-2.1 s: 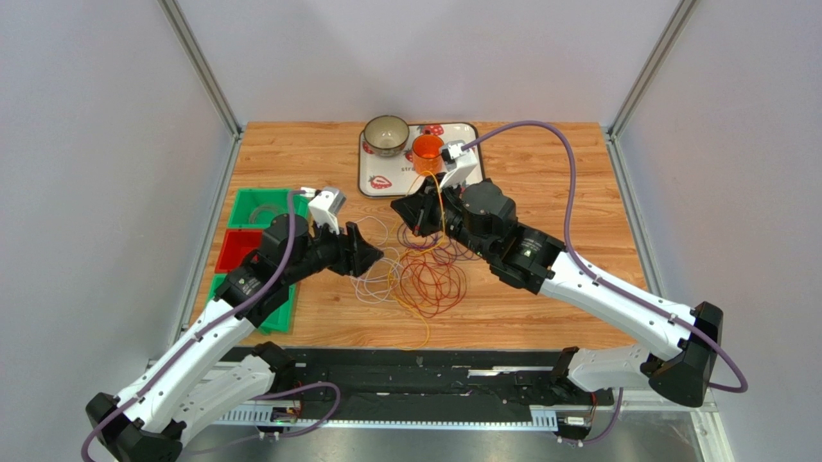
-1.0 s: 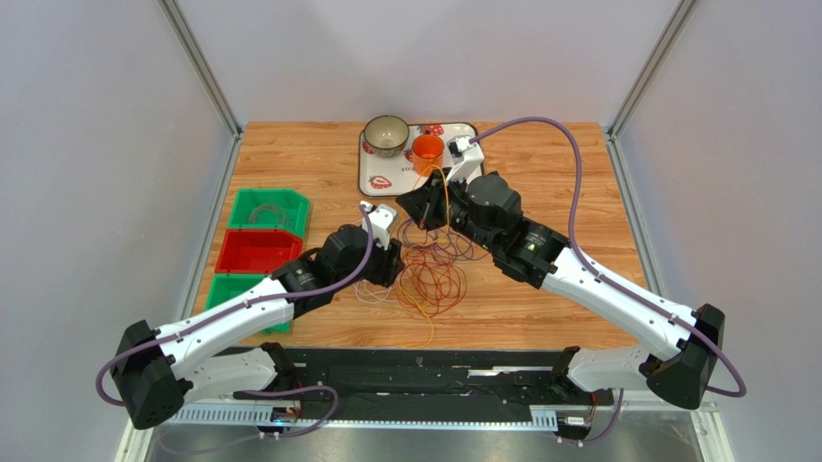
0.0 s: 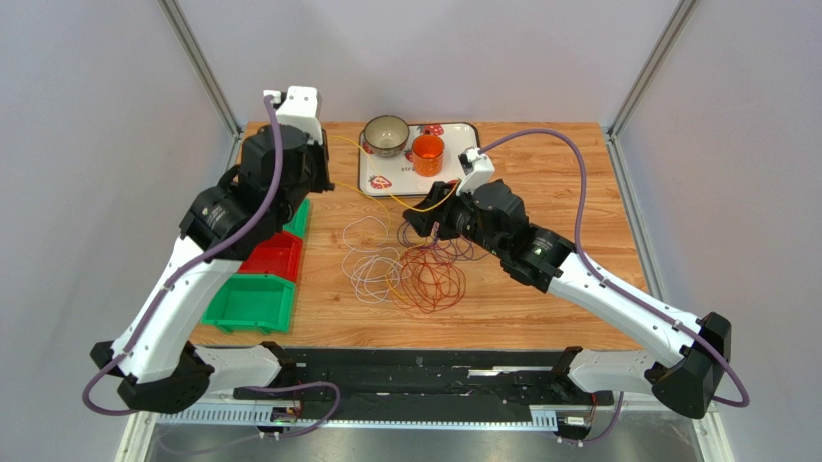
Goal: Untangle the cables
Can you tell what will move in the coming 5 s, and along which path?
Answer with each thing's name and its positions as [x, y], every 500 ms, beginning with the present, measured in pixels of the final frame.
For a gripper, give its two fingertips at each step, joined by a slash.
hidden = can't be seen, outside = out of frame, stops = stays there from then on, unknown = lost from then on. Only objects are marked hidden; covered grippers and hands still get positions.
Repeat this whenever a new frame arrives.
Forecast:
yellow cable: [396, 212] [350, 205] [347, 201] [326, 208] [326, 209] [326, 211] [326, 216] [329, 223] [329, 224] [334, 231] [334, 231]
robot's left gripper: [328, 157]/[328, 157] [284, 119]/[284, 119] [265, 130]/[265, 130] [228, 153]/[228, 153] [237, 158]/[237, 158] [241, 178]/[241, 178] [243, 186]/[243, 186] [235, 189]/[246, 184] [238, 173]/[255, 167] [306, 179]/[324, 179] [322, 194]/[336, 194]
robot's right gripper: [406, 213]/[426, 211] [397, 263]/[422, 256] [410, 261]/[436, 250] [432, 269]/[459, 263] [442, 269]/[467, 265] [437, 273]/[460, 268] stops

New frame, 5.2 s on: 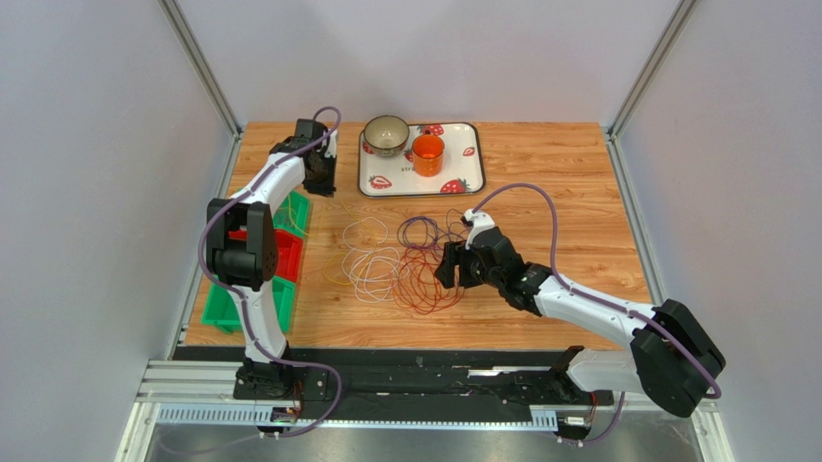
yellow cable: [334, 231] [334, 228] [327, 216] [307, 203] [282, 193] [265, 195] [259, 194] [262, 194] [264, 189] [262, 178] [265, 194]
long white cable: [375, 277] [375, 277] [374, 276] [372, 274] [366, 277] [358, 283] stops
robot's left gripper: [330, 195]/[334, 195] [319, 182]/[319, 182] [297, 146]/[297, 146] [250, 114]/[250, 114] [202, 106]/[202, 106] [191, 96]/[191, 96] [201, 100]/[201, 100] [203, 100]/[203, 100] [222, 89]/[222, 89] stops
robot's right gripper: [436, 273]/[458, 268] [436, 273]/[458, 268] [434, 275]/[457, 270] [434, 275]/[457, 270] [435, 275]/[457, 270] [413, 280]/[432, 273] [354, 270]/[368, 264] [346, 276]/[346, 276] [403, 238]/[410, 228] [361, 286]/[379, 279] [338, 279]/[338, 279]

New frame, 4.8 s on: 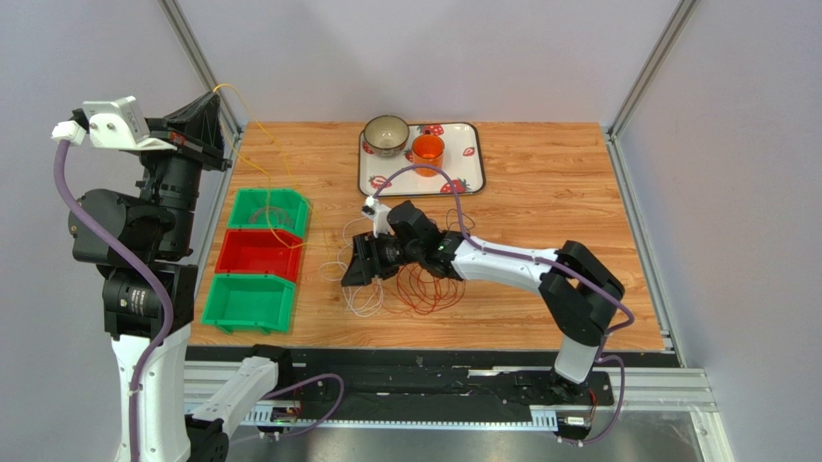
yellow cable: [262, 178] [276, 184] [274, 153] [240, 129] [254, 134] [248, 134] [249, 167] [255, 196] [261, 204] [264, 206] [266, 210]
short white cable: [365, 244] [369, 248] [378, 258] [384, 269] stops
long white cable: [356, 286] [368, 281] [403, 279] [443, 289] [438, 295] stops
robot's left gripper: [216, 91]/[216, 91] [221, 88]/[221, 88] [213, 36]/[213, 36] [204, 16]/[204, 16] [182, 11]/[182, 11] [177, 0]/[177, 0] [176, 35]/[176, 35] [189, 86]/[189, 86] [214, 118]/[214, 118] [226, 129]/[226, 129] [215, 172]/[215, 172]
robot's right gripper: [343, 282]/[360, 276] [348, 278]/[348, 278] [425, 274]/[425, 274] [473, 267]/[473, 267] [459, 292]/[459, 292] stops

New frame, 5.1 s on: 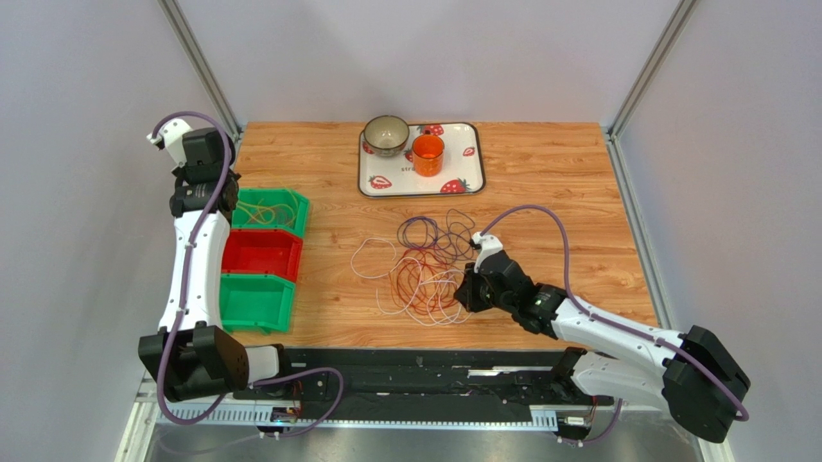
robot's left gripper: [213, 180]/[213, 180] [210, 206]/[210, 206] [226, 194]/[226, 194] [232, 186]/[232, 186] [231, 207]/[231, 207] [235, 186]/[235, 186] [238, 192]/[238, 192] [246, 200]/[248, 199] [230, 185]/[245, 173] [268, 153]/[283, 145] [305, 242]/[340, 234]

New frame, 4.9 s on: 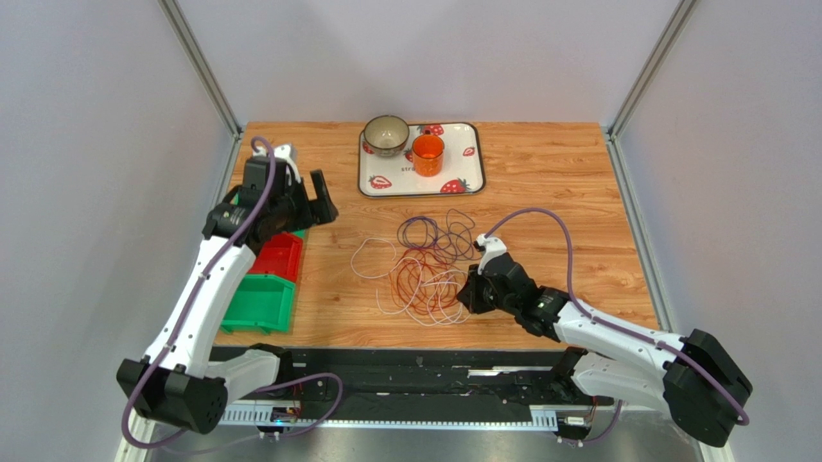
short white cable: [384, 269] [384, 269] [384, 269] [384, 269] [384, 269] [385, 270] [387, 271] [393, 255] [388, 239] [339, 226] [288, 246]
robot's left gripper: [301, 219]/[336, 211] [322, 254]/[354, 247] [348, 269]/[375, 264] [392, 231]/[410, 228] [412, 260]/[427, 258] [413, 267]/[427, 266] [421, 266]/[422, 266] [418, 245]/[418, 245] [408, 217]/[408, 217] [332, 188]/[332, 188] [277, 200]/[277, 200]
robot's right gripper: [458, 296]/[458, 296] [458, 292]/[458, 292] [482, 279]/[482, 279] [478, 282]/[478, 282] stops

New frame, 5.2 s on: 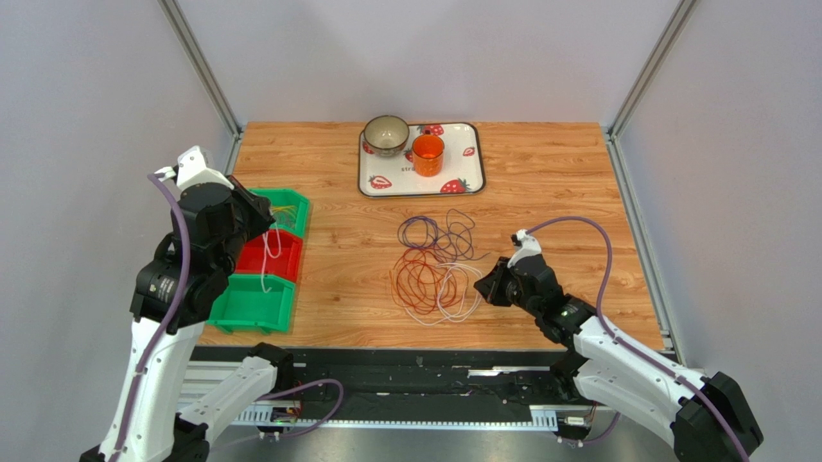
short white cable: [270, 253] [270, 243] [257, 231] [257, 235] [259, 239] [255, 249] [256, 255] [260, 259] [267, 264] stops
robot's left gripper: [267, 199]/[267, 199] [278, 197]/[278, 197] [260, 185]/[260, 185] [252, 187]/[252, 187] [248, 202]/[248, 202] [237, 216]/[237, 216] [240, 228]/[240, 228] [238, 240]/[244, 229] [231, 245]/[245, 219] [242, 254]/[255, 233] [259, 286]/[269, 269]

